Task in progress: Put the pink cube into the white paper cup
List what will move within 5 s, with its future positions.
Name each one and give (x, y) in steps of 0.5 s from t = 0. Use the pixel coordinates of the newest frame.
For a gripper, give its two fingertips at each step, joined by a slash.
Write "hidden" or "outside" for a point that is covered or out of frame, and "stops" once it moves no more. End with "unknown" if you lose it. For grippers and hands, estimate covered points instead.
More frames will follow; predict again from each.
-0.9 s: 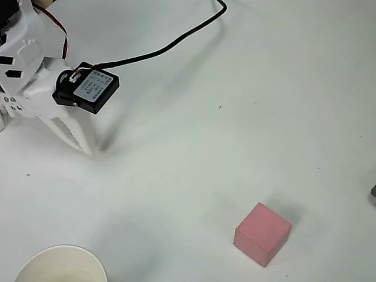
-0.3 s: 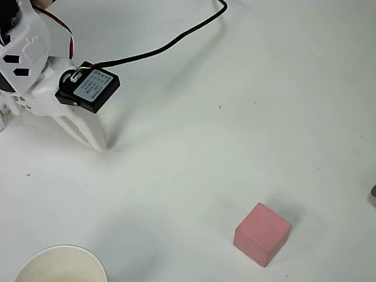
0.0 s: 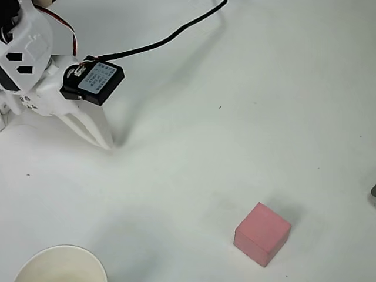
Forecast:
pink cube: (263, 234) (263, 234) (263, 234) (263, 234) (263, 234) (263, 234) (263, 234) (263, 234) (261, 234) (270, 238) (268, 237)
white robot gripper: (106, 148)/(112, 148) (129, 140)/(136, 141) (155, 157)/(179, 161) (189, 172)/(224, 174) (169, 173)/(236, 176) (191, 189)/(261, 190) (213, 213)/(287, 209) (229, 216)/(301, 219) (228, 225)/(293, 239) (253, 222)/(304, 229) (238, 222)/(299, 231)

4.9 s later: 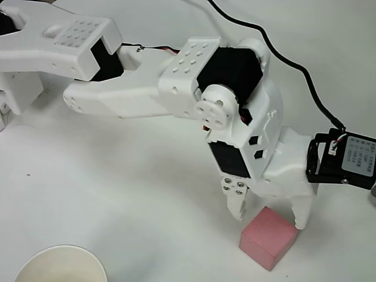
pink cube: (269, 237) (267, 237) (265, 236) (259, 234) (258, 233) (231, 211) (186, 196) (130, 202) (97, 219) (75, 234) (54, 249)
white robot gripper: (240, 220)/(300, 229) (230, 227)/(295, 237) (224, 230)/(292, 241) (223, 234)/(286, 244) (235, 231)/(281, 241) (205, 209)/(255, 221) (157, 193)/(212, 207) (97, 197)/(154, 216) (63, 213)/(120, 236) (41, 227)/(98, 252) (20, 242)/(76, 268)

